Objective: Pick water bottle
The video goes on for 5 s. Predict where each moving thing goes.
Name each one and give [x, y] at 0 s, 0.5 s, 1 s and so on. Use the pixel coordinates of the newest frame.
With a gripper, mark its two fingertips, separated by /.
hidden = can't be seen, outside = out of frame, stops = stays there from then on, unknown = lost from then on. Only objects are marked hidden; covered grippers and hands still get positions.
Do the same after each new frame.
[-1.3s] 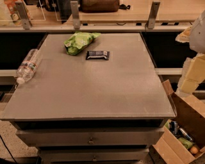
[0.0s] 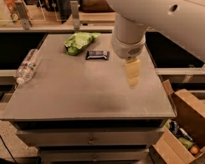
robot gripper: [110, 45]/[133, 88] [98, 42]/[124, 82] [86, 40]/[116, 76] [67, 38]/[103, 69] [37, 38]/[81, 63] [35, 38]/[79, 62] [25, 39]/[71, 61] [12, 40]/[60, 58] [4, 42]/[52, 58] [0, 45]/[47, 60] [0, 48]/[44, 62]

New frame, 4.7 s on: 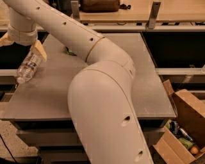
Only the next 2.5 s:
clear plastic water bottle: [29, 65] [29, 65] [29, 65] [21, 65] [20, 65] [26, 60]
robot gripper: [0, 45]/[45, 61] [0, 49]/[44, 63] [1, 57]/[39, 66] [9, 62]/[32, 68] [12, 63]/[30, 68] [17, 58]/[35, 63]

